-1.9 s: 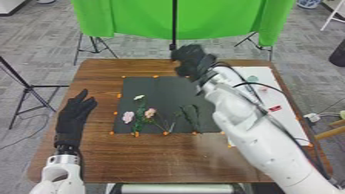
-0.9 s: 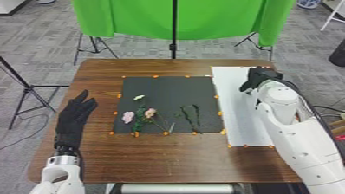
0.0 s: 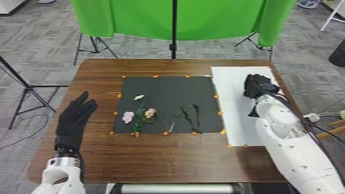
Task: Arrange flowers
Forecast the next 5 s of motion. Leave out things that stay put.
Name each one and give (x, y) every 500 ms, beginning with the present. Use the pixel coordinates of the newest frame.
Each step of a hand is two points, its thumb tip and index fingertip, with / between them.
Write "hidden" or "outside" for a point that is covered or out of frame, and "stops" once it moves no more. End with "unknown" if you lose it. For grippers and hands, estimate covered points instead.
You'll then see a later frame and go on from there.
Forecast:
pale blue-white flower head: hidden (208, 71) hidden hidden hidden hidden (169, 112) stops
pink flower head: hidden hidden hidden hidden (264, 89) hidden hidden (264, 89) hidden (251, 81) (218, 83)
right robot hand: (251, 95)/(245, 94) (209, 73)/(207, 67) (197, 86)/(193, 81) (185, 99)/(180, 96) (172, 112)/(166, 110) (209, 96)/(201, 95) (246, 80)/(236, 79) (267, 81)/(256, 80) (268, 90)/(260, 90) (259, 88)/(254, 85) (219, 85)/(216, 80)

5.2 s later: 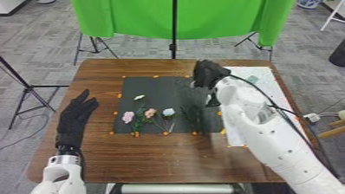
pink flower head: (195, 84) (187, 102) stops
teal flower head: (252, 80) (252, 80) (252, 80) (252, 80) hidden hidden hidden hidden (215, 100) hidden hidden
right robot hand: (197, 86)/(194, 80) (189, 103)/(186, 98) (190, 105)/(188, 99) (195, 103)/(186, 101) (216, 97)/(208, 95) (238, 90)/(230, 89) (254, 86)/(246, 86) (240, 94)/(234, 91) (216, 105)/(211, 100) (209, 114)/(204, 111) (223, 107)/(220, 102)

